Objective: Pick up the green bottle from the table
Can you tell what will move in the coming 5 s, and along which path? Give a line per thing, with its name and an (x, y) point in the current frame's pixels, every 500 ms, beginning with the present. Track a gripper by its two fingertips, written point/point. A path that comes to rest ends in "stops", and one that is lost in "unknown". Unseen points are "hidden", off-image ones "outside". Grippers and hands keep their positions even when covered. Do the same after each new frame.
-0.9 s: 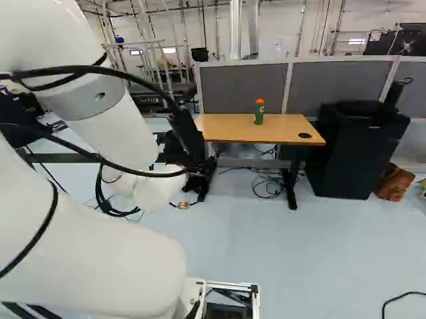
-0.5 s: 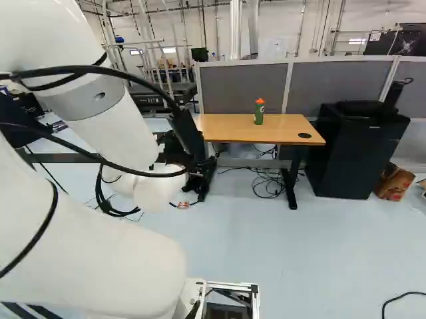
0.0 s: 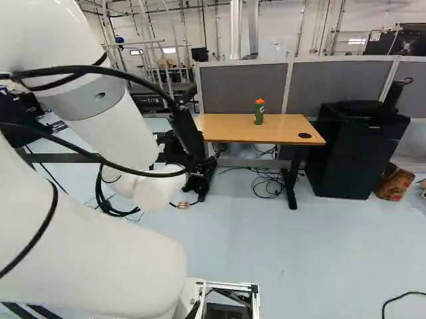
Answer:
green bottle with orange cap: (259, 112) (259, 112) (245, 113) (231, 115) (222, 118) (218, 122) (214, 126) (210, 132) (206, 138) (202, 144) (201, 146)
black robot gripper: (172, 156)/(214, 160) (172, 156)/(214, 160) (172, 156)/(214, 160) (172, 156)/(214, 160) (172, 156)/(214, 160) (172, 156)/(214, 160) (172, 156)/(214, 160) (172, 156)/(214, 160) (174, 155)/(215, 159) (175, 154)/(215, 158) (179, 150)/(216, 153)

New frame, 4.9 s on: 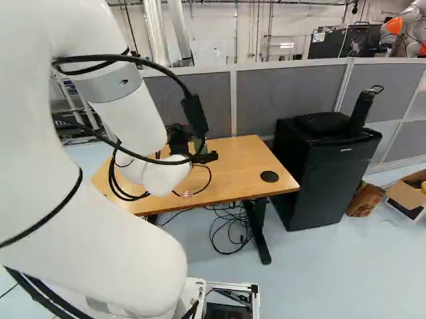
black robot gripper: (178, 151)/(216, 154) (184, 146)/(217, 148) (188, 144)/(219, 146) (191, 144)/(220, 146) (194, 145)/(221, 147) (196, 145)/(220, 147) (198, 145)/(217, 146) (199, 144)/(215, 146) (196, 144)/(212, 146) (191, 145)/(208, 146) (187, 145)/(205, 147)

